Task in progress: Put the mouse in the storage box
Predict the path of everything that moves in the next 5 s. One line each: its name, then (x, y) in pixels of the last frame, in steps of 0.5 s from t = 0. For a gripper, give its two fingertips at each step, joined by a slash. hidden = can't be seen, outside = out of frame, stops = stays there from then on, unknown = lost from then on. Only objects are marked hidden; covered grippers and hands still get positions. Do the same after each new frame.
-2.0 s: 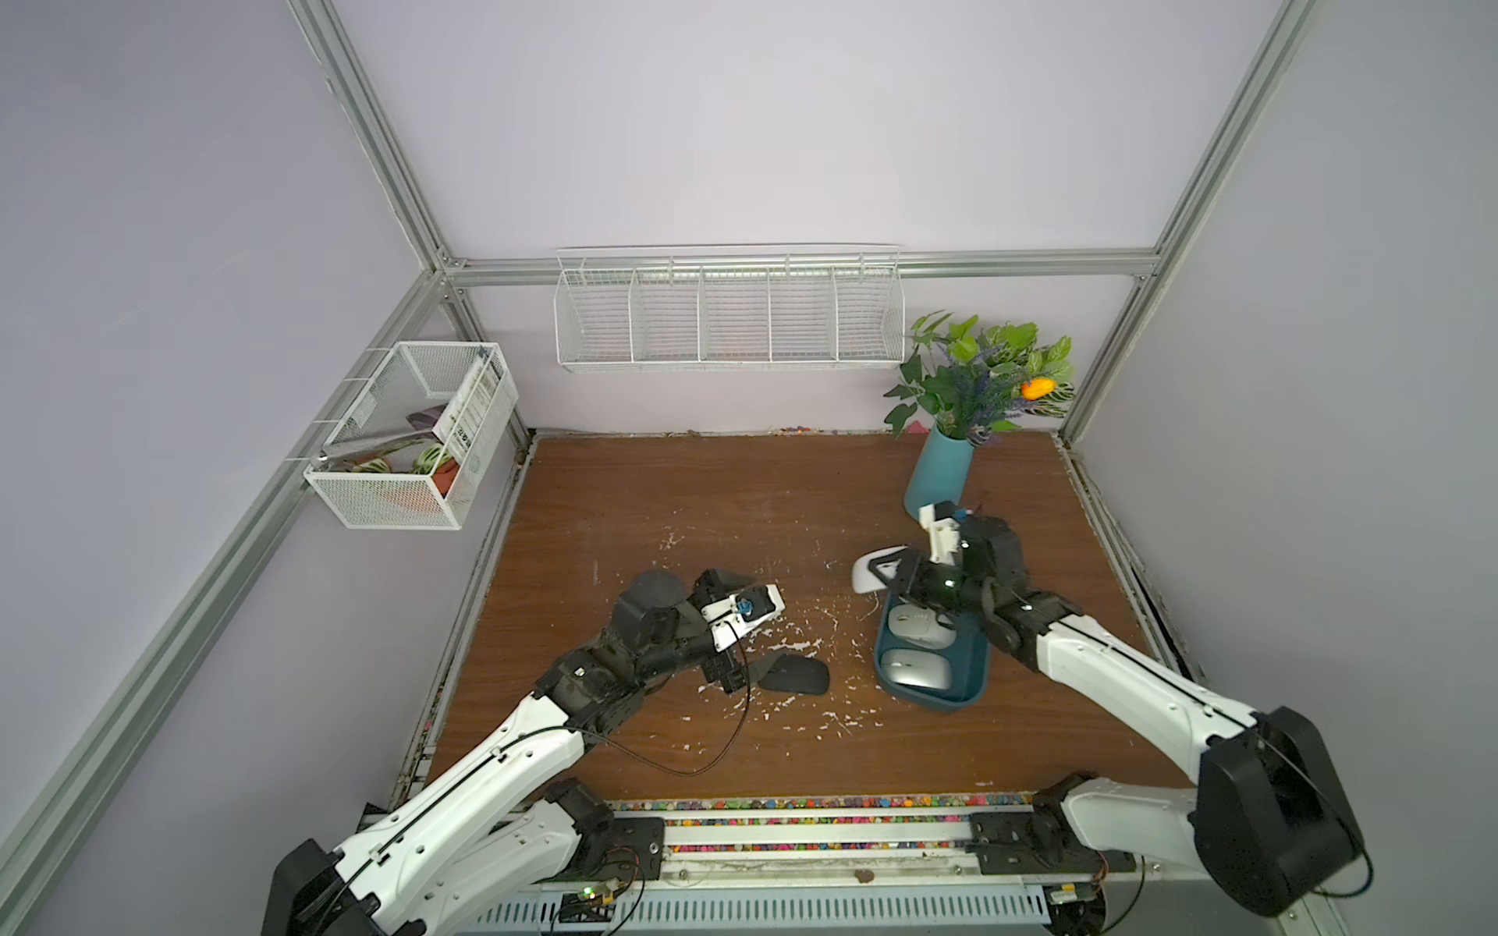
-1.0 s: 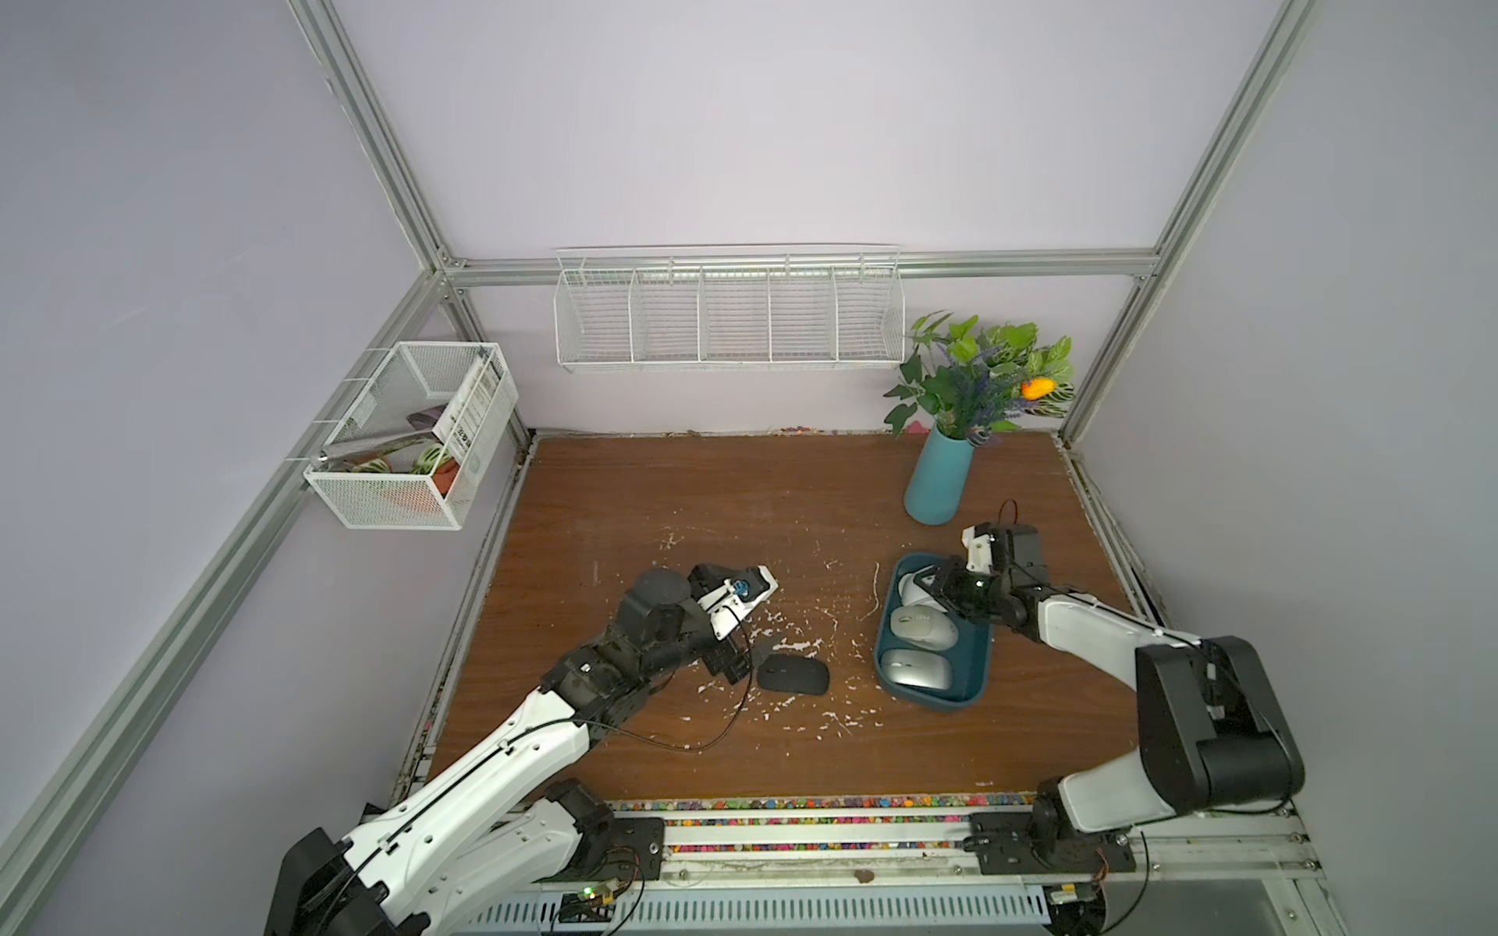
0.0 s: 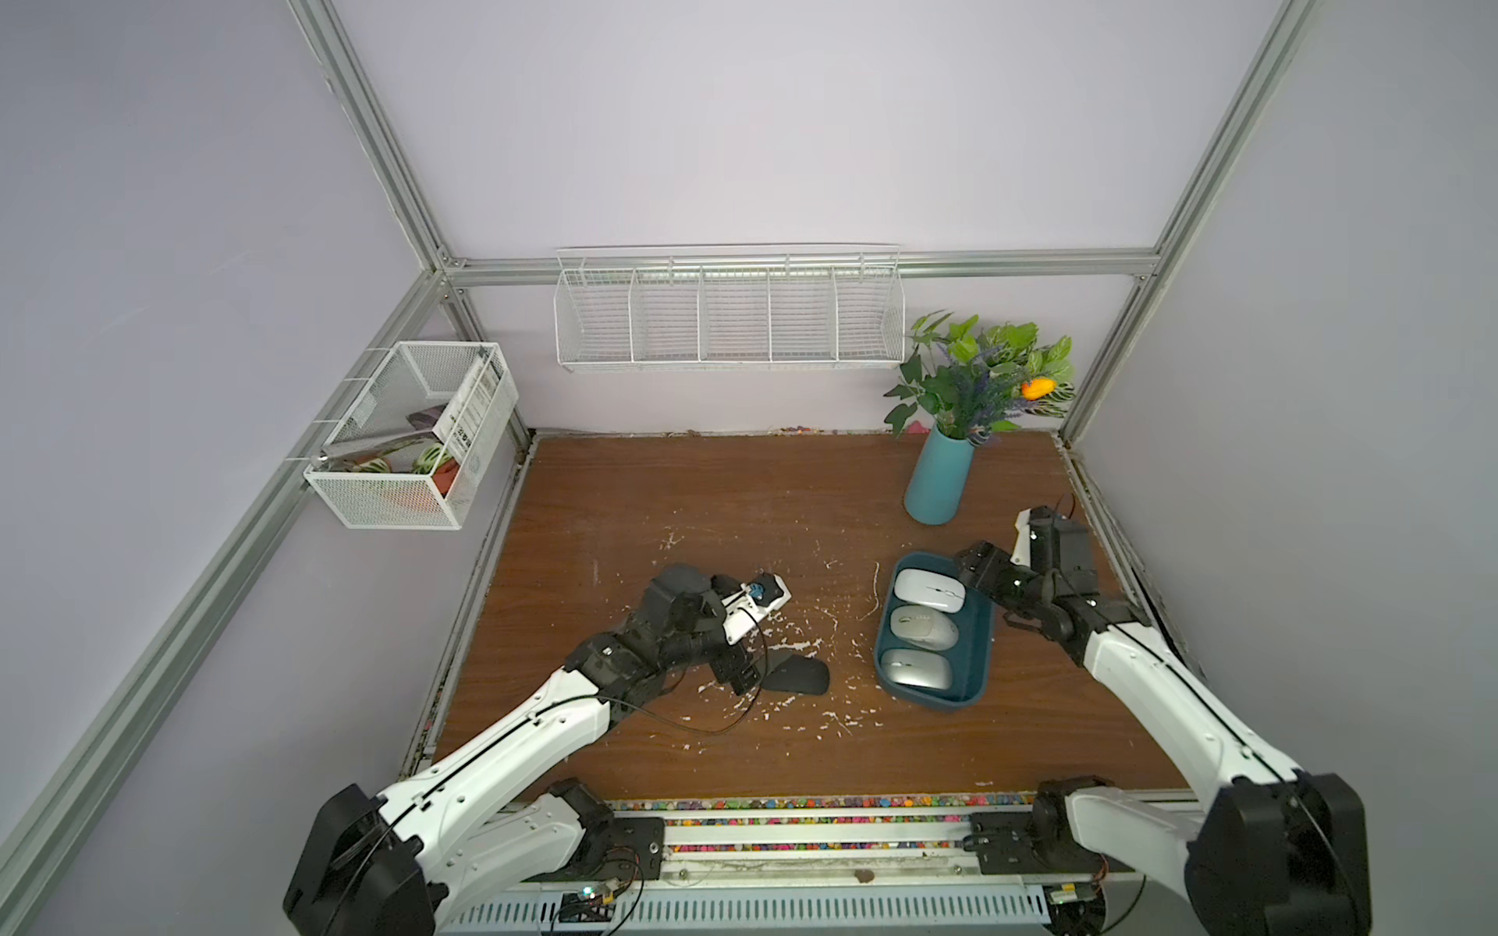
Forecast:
black computer mouse: (793, 674) (793, 674) (793, 674) (793, 674) (798, 672) (812, 622) (791, 639) (796, 636) (798, 636) (798, 636) (883, 583)
robot's left gripper: (755, 595)/(787, 653) (784, 611)/(799, 672) (783, 648)/(790, 703) (780, 653)/(786, 696) (786, 657)/(791, 692) (792, 606)/(802, 645) (769, 626)/(782, 667) (771, 625)/(784, 665) (770, 625)/(783, 665) (764, 609)/(788, 673) (760, 604)/(785, 669)
robot's right gripper: (956, 555)/(990, 578) (904, 622)/(944, 624) (908, 615)/(948, 617) (908, 615)/(949, 617) (909, 615)/(951, 618) (904, 617)/(944, 619) (863, 606)/(889, 612) (795, 627)/(819, 630) (768, 634)/(780, 636) (768, 636)/(776, 637) (870, 574)/(876, 579)

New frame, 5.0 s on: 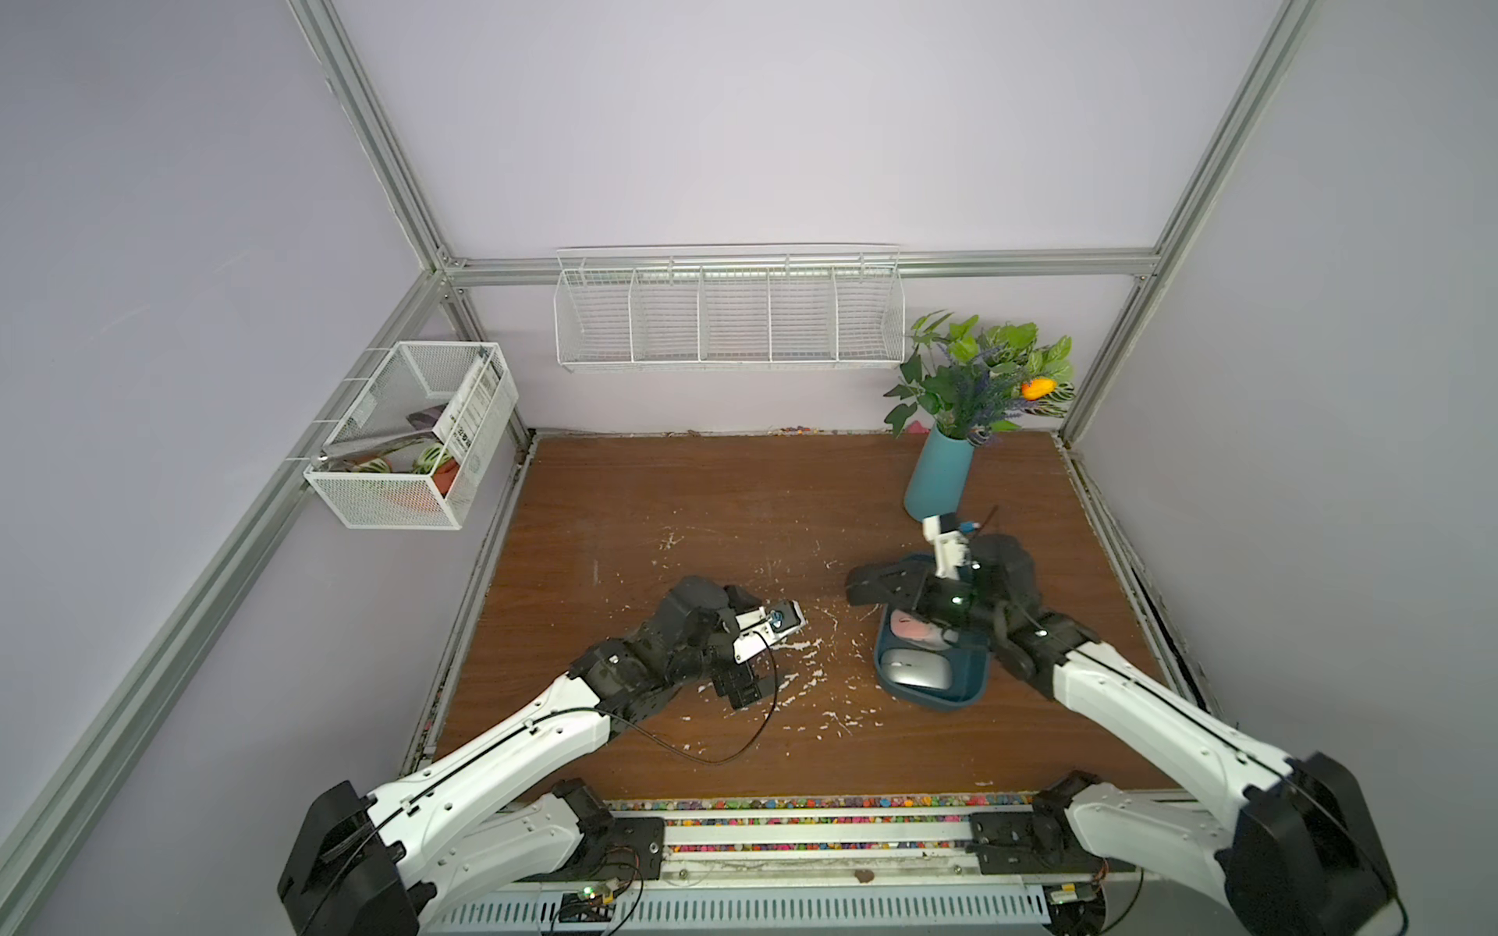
black computer mouse: (882, 583) (950, 622) (934, 632) (918, 641) stops
robot's left gripper: (760, 604)/(785, 669) (760, 605)/(785, 670) (759, 605)/(785, 669) (759, 605)/(784, 669) (759, 605)/(784, 670) (729, 569)/(770, 620) (604, 586)/(667, 591) (579, 549)/(636, 550) (597, 551)/(658, 558) (575, 561)/(634, 560) (568, 551)/(626, 546)
robot's right gripper: (870, 574)/(876, 579) (939, 614)/(945, 622) (915, 628)/(922, 636) (915, 628)/(929, 642) (931, 622)/(955, 642) (984, 574)/(1030, 596) (1007, 591)/(1065, 607) (994, 555)/(1044, 567) (976, 550)/(1034, 557) stops

